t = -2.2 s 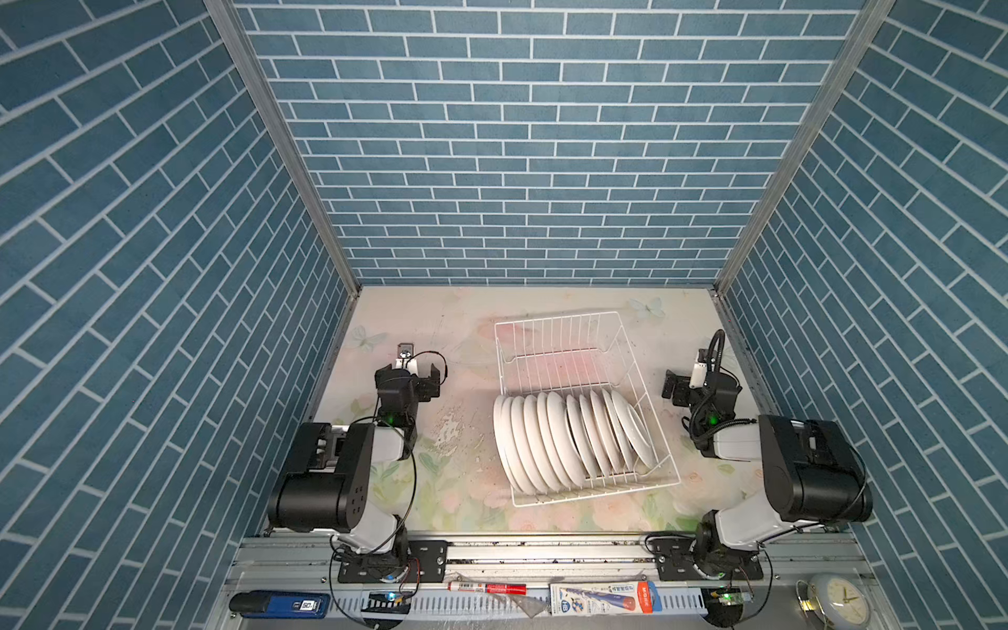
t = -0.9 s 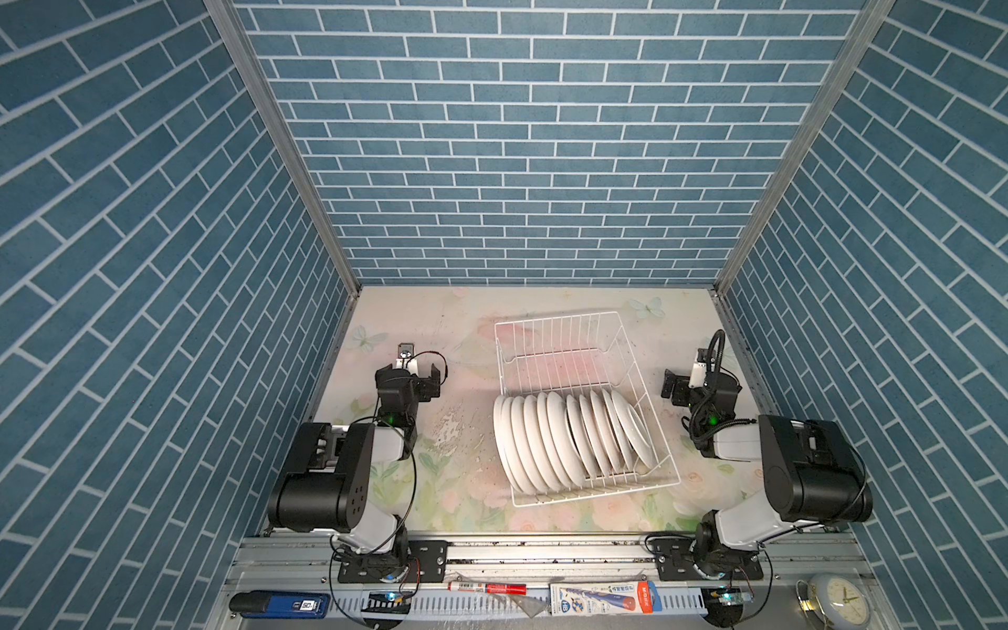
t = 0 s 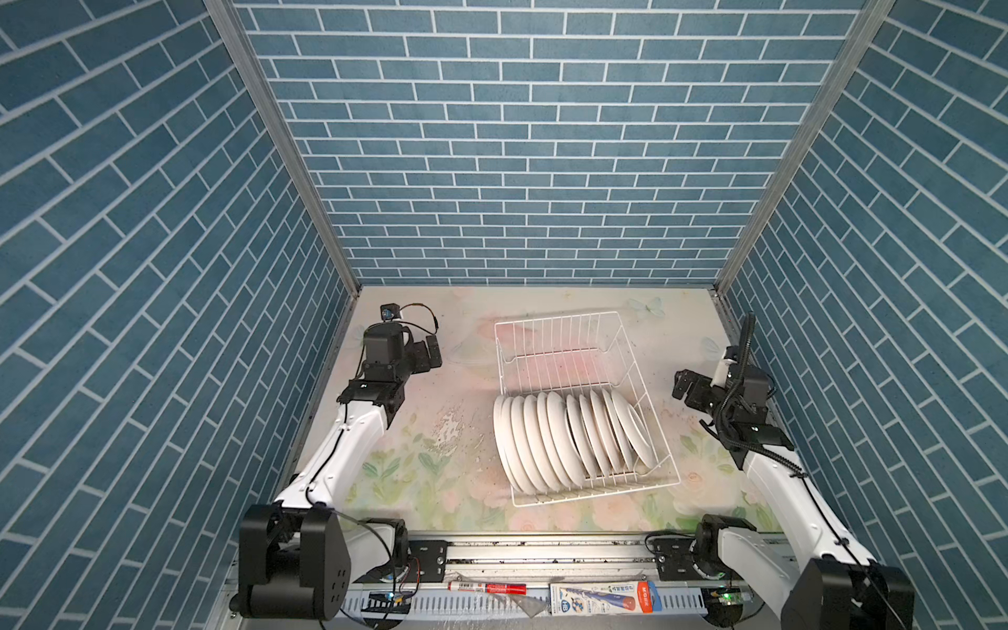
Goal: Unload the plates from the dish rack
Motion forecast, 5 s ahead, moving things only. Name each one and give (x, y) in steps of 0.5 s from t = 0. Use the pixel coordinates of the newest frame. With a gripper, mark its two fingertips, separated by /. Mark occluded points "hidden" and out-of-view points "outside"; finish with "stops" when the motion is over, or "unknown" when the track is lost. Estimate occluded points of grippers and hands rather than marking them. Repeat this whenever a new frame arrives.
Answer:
white wire dish rack: (575, 406) (575, 406) (575, 406) (575, 406) (574, 404) (572, 400) (569, 393) (563, 386) (554, 380) stops
robot's left gripper: (396, 347)/(436, 341) (430, 388)/(469, 379) (437, 397)/(476, 390) (434, 400)/(473, 392) (431, 405)/(471, 398) (430, 401)/(470, 393) (428, 401)/(468, 394) (426, 403)/(466, 395) (416, 407)/(457, 396) (408, 412)/(450, 400) (401, 409)/(444, 398)
robot's right gripper: (680, 373)/(716, 388) (670, 400)/(702, 419) (645, 414)/(678, 431) (641, 385)/(672, 396) (632, 367)/(654, 370) (626, 358)/(638, 357) (622, 347)/(626, 346) (609, 337)/(612, 336) (584, 327)/(585, 325) (569, 325)/(586, 312) (611, 303)/(637, 297)

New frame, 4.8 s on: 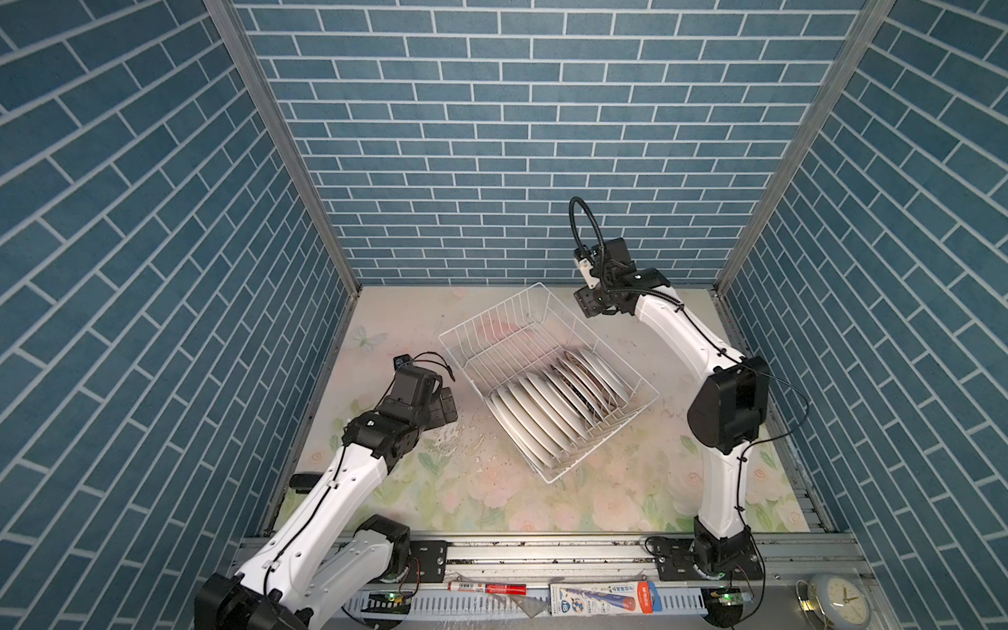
white wire dish rack: (547, 378) (547, 378) (547, 378) (547, 378) (547, 378) (539, 377) (520, 375) (505, 370) (492, 361) (483, 352) (477, 349)
white plate with green lettered rim: (518, 432) (518, 432) (518, 432) (518, 432) (518, 432) (518, 432) (517, 433) (518, 425) (517, 410) (513, 396) (512, 388)
robot's right gripper: (584, 299)/(608, 287) (643, 345)/(669, 347) (649, 404)/(671, 411) (631, 405)/(650, 416) (620, 412)/(635, 422) (617, 413)/(623, 418) (610, 390)/(614, 392) (592, 363)/(594, 364) (575, 341)/(576, 342) (560, 325)/(561, 325) (551, 315)/(553, 315)

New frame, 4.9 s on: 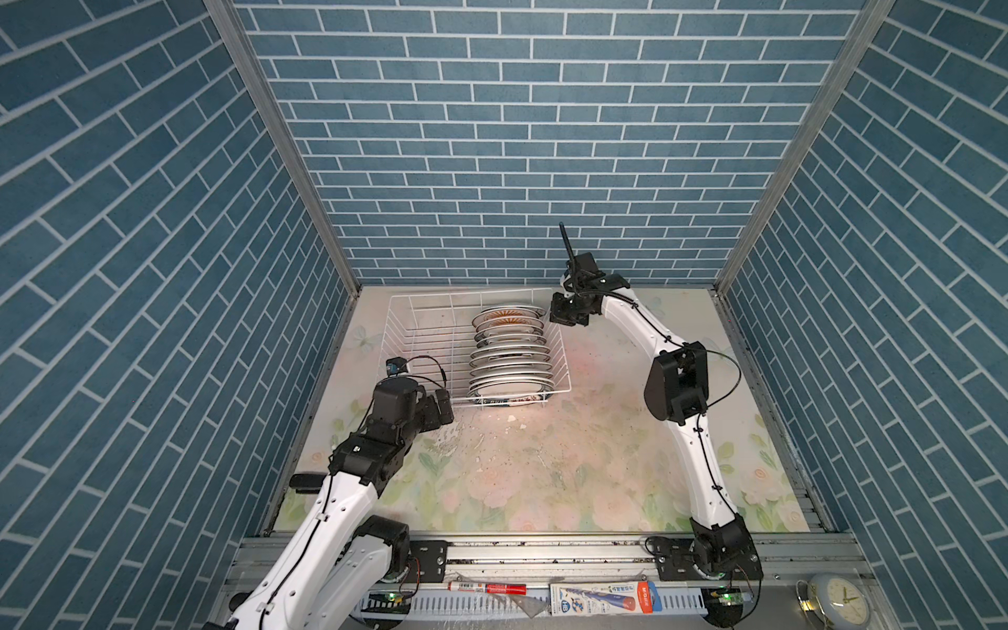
robot's left gripper: (407, 403)/(448, 394) (410, 397)/(451, 392) (411, 397)/(451, 393) (407, 395)/(448, 393) (409, 395)/(450, 393) (429, 394)/(468, 398) (457, 387)/(494, 401) (503, 372)/(530, 396) (500, 360)/(525, 384) (503, 360)/(522, 378) (503, 369)/(516, 383)
robot's right gripper: (553, 317)/(554, 317) (546, 310)/(548, 311) (542, 306)/(543, 306) (536, 299)/(537, 299) (533, 294)/(541, 298) (559, 294)/(569, 299) (589, 318)/(600, 323) (622, 381)/(636, 385) (631, 392)/(646, 395) (629, 398)/(643, 401) (628, 400)/(643, 403)

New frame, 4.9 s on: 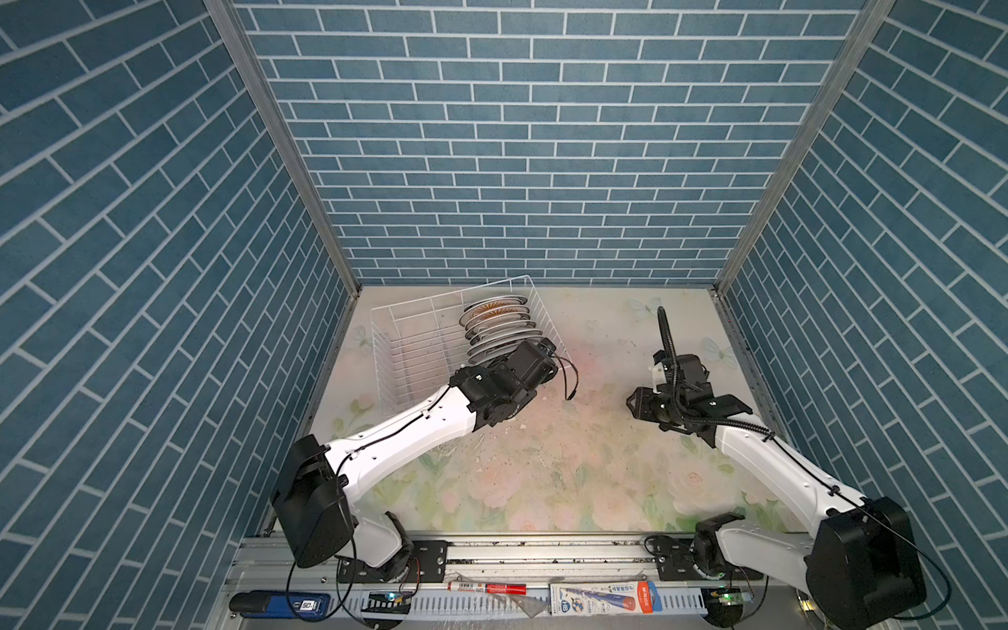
white plate with green lettered rim: (513, 375) (513, 375) (513, 375) (514, 374) (517, 371) (523, 368) (529, 363) (529, 362) (528, 369) (531, 379) (546, 380)
robot's left gripper: (503, 368)/(517, 382) (505, 369)/(515, 380) (505, 371)/(511, 377) (506, 370)/(508, 373) (506, 371)/(508, 373) (501, 369)/(502, 370) (493, 363)/(495, 365) (489, 361)/(491, 363) (493, 366)/(495, 367) (500, 371)/(502, 372) (512, 373)/(514, 375)

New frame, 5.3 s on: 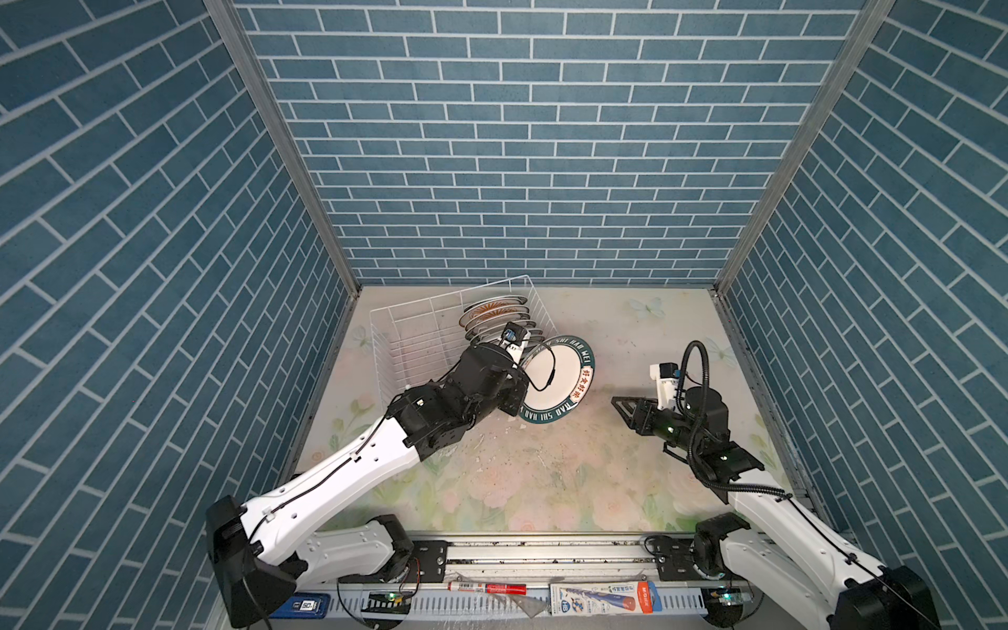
white plate with green lettered rim: (554, 380) (572, 378) (582, 374) (589, 369) (603, 358) (646, 332) (675, 364) (666, 361) (655, 356) stops
robot's left gripper: (521, 370)/(523, 371) (535, 369)/(538, 370) (544, 364)/(546, 365) (546, 361)/(548, 361) (546, 355)/(565, 359) (482, 335)/(527, 349) (461, 355)/(505, 369) (453, 359)/(497, 368) (452, 351)/(497, 361) (456, 353)/(499, 369) (454, 356)/(495, 374)
robot's right gripper: (615, 398)/(623, 399) (614, 394)/(620, 396) (613, 390)/(617, 391) (610, 385)/(610, 385) (622, 373)/(623, 374) (677, 350)/(678, 351) (696, 379)/(697, 381) (686, 370)/(687, 372) (674, 372)/(675, 373) (669, 367)/(670, 371) (668, 350)/(675, 375)

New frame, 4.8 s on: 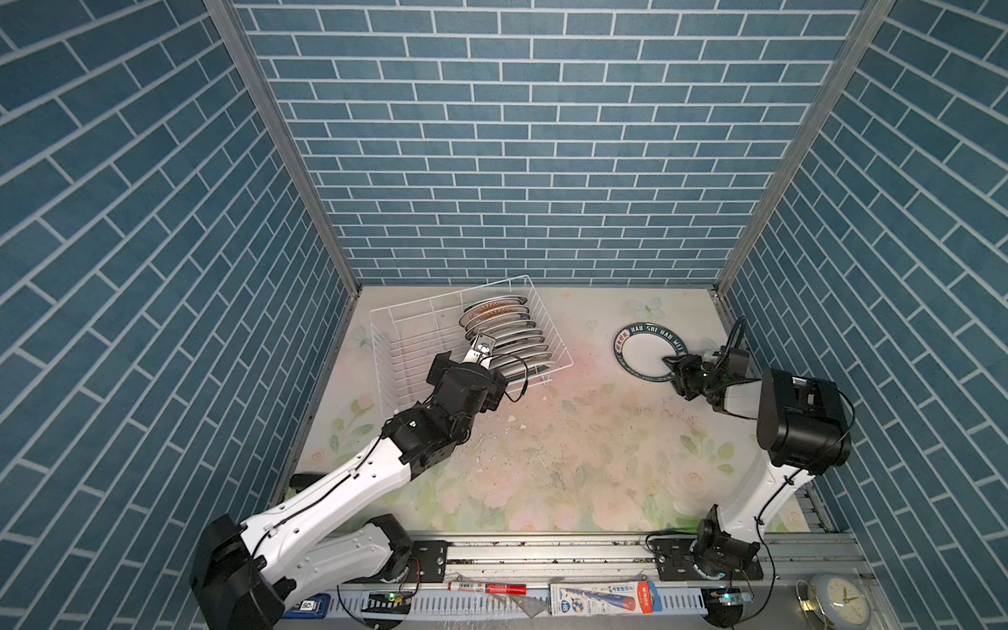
robot's left gripper: (453, 354)/(495, 370) (468, 356)/(505, 377) (501, 367)/(524, 387) (505, 370)/(519, 384) (509, 372)/(518, 381) (508, 369)/(512, 374) (510, 364)/(514, 368) (514, 364)/(515, 367) (514, 365)/(515, 366) (513, 359)/(514, 360) (522, 362)/(524, 364)
robot's right gripper: (667, 358)/(669, 371) (671, 364)/(684, 393) (671, 374)/(687, 403) (669, 374)/(685, 403) (669, 374)/(683, 403) (667, 375)/(681, 404) (665, 373)/(679, 401) (664, 371)/(678, 398) (663, 369)/(677, 396) stops

